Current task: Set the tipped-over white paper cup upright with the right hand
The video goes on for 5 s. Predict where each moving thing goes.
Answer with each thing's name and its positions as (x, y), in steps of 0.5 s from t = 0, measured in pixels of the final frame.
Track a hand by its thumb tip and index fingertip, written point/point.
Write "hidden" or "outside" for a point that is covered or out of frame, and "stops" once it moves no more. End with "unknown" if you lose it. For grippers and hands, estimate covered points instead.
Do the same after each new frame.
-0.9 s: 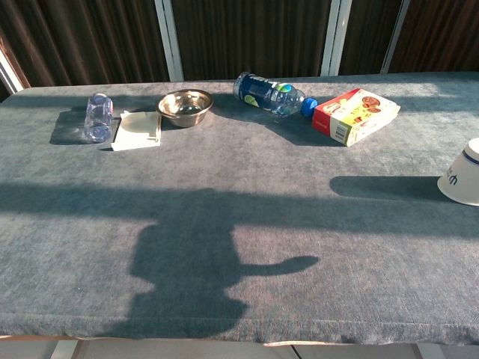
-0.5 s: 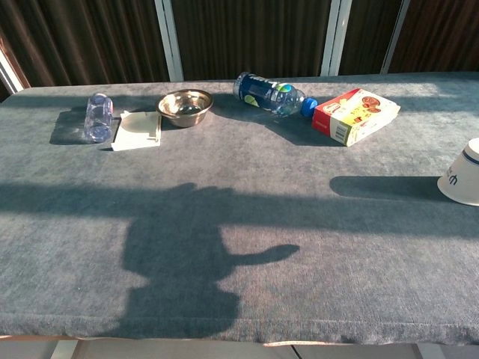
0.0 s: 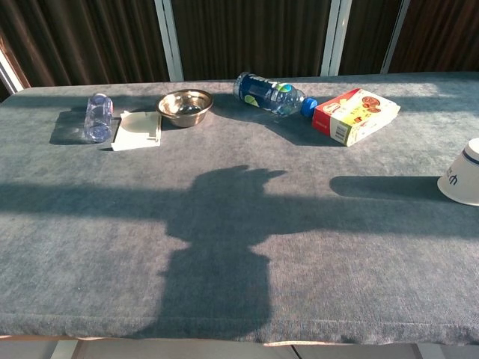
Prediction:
white paper cup: (468, 174) (468, 174) (468, 174) (468, 175) (455, 170) (407, 169) (402, 176) (406, 177) (403, 174) (394, 166) (392, 167)
right robot hand: outside (478, 172)/(451, 117) (473, 176)/(449, 131) (468, 173)/(456, 149) (456, 167)/(451, 147) (411, 162)/(402, 146) (411, 170)/(395, 153) (431, 189)/(401, 143) (423, 192)/(394, 142) (397, 180)/(380, 145) (393, 183)/(375, 147)

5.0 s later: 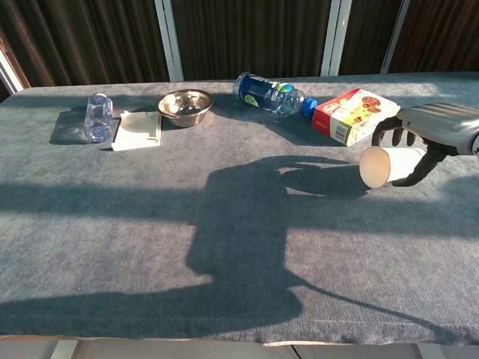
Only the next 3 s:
white paper cup: (392, 167) (383, 163) (370, 163) (369, 181) (375, 194) stops
right robot hand: (393, 183)/(375, 147) (378, 175)/(372, 142) (373, 168)/(364, 134) (377, 186)/(361, 150) (388, 197)/(352, 164) (412, 208)/(365, 139) (478, 146)/(429, 86)

